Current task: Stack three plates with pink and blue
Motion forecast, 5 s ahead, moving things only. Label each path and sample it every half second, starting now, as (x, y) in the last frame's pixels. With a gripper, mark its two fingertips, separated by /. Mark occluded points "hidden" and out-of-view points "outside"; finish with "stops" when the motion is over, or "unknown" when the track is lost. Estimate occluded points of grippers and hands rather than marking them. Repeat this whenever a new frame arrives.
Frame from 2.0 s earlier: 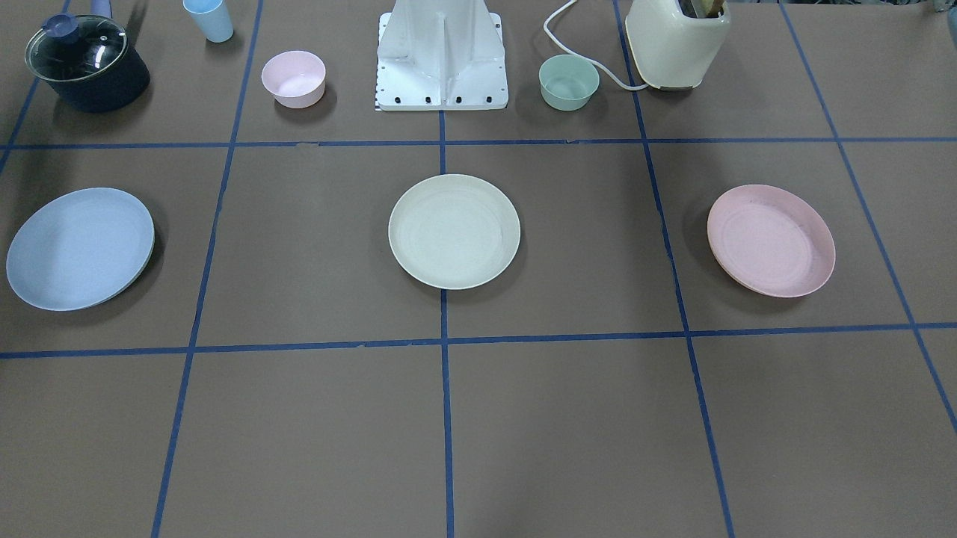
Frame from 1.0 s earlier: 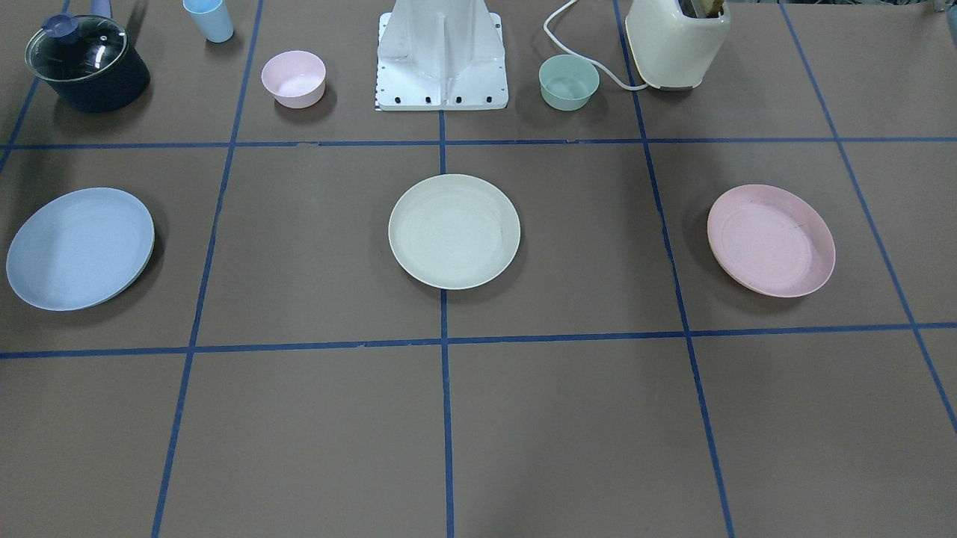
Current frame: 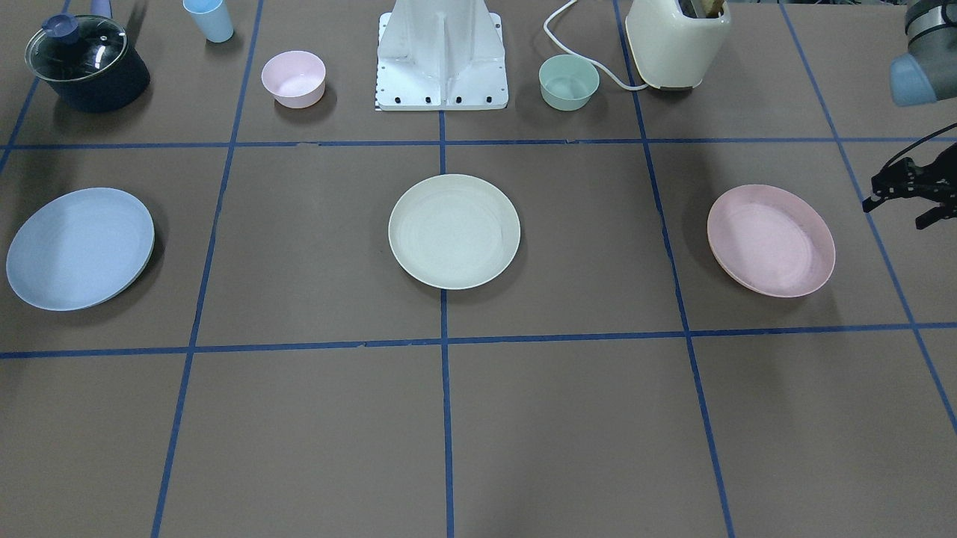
pink plate: (772, 241) (772, 241) (763, 239) (753, 237) (714, 233) (621, 223) (528, 214) (457, 210) (455, 223) stops
robot's left gripper: (914, 225)/(865, 208) (875, 239)/(831, 224) (854, 251)/(817, 239) (818, 247)/(809, 244) (786, 239)/(783, 238) (676, 225)/(674, 224) (544, 207)/(541, 207) (518, 206)/(516, 205) (521, 212)/(510, 210) (535, 208)/(498, 200) (541, 207)/(499, 197)
robot's right gripper: outside outside outside outside outside outside outside outside outside outside (6, 222)/outside

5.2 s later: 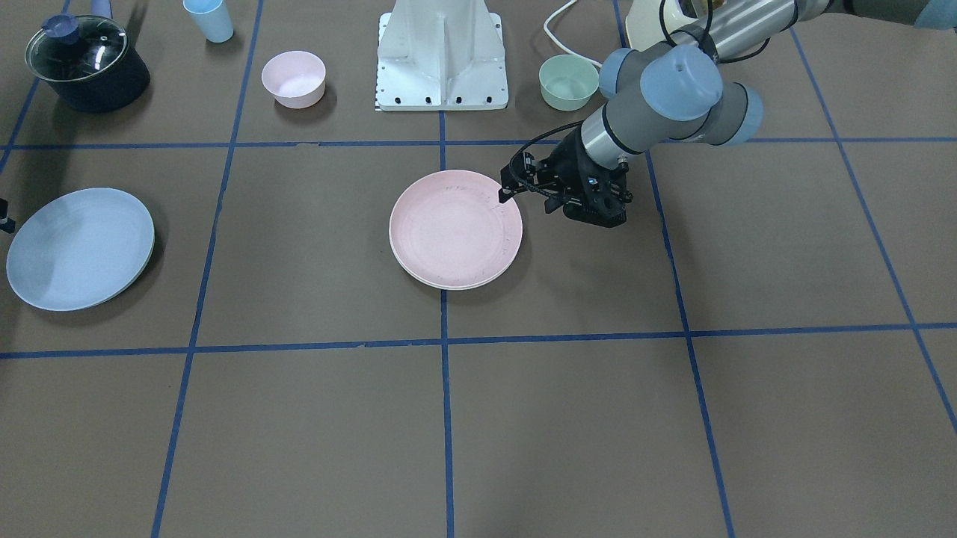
blue plate: (81, 248) (81, 248) (81, 248) (98, 250) (121, 250) (237, 235) (372, 213) (443, 204) (449, 210) (454, 216) (456, 224)
robot's left gripper: (543, 209)/(501, 199) (544, 210)/(502, 200) (544, 210)/(502, 200) (544, 210)/(502, 200) (545, 210)/(503, 201) (553, 212)/(511, 203) (605, 236)/(563, 224) (637, 248)/(594, 234) stops
robot's right gripper: (16, 226)/outside (30, 249)/outside (47, 260)/outside (40, 267)/(22, 271) (52, 251)/(49, 252) (145, 224)/(142, 224) (345, 203)/(343, 203) (399, 188)/(396, 188) (411, 196)/(409, 196) (406, 203)/(403, 202) (406, 210)/(385, 207)

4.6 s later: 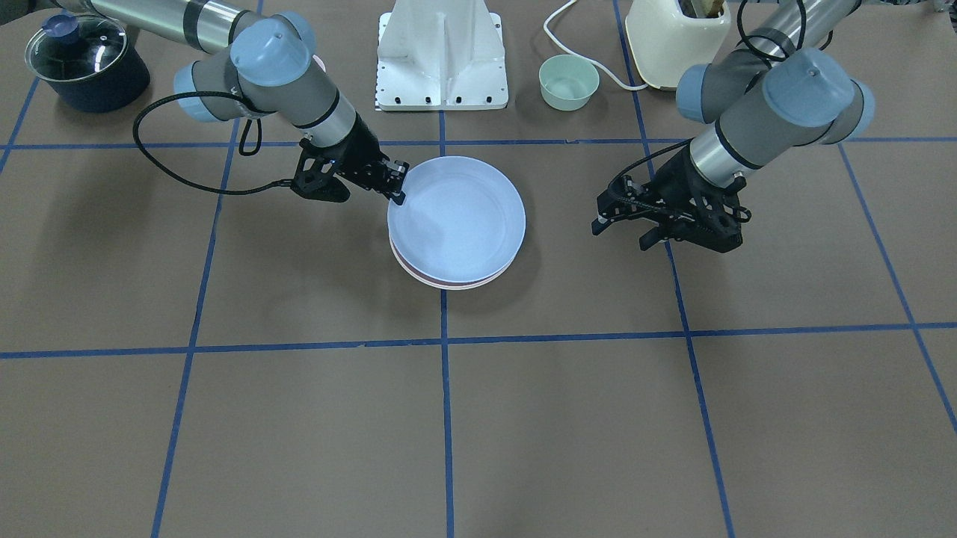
robot's left gripper: (638, 246)/(594, 232) (645, 245)/(602, 231) (723, 241)/(678, 221) (866, 241)/(811, 217) outside/(932, 216) outside/(951, 213) outside/(955, 210) outside/(956, 209) outside outside outside
robot's right gripper: (405, 204)/(402, 204) (394, 216)/(365, 211) (269, 243)/(226, 234) (96, 237)/(43, 236) outside outside outside outside outside outside outside

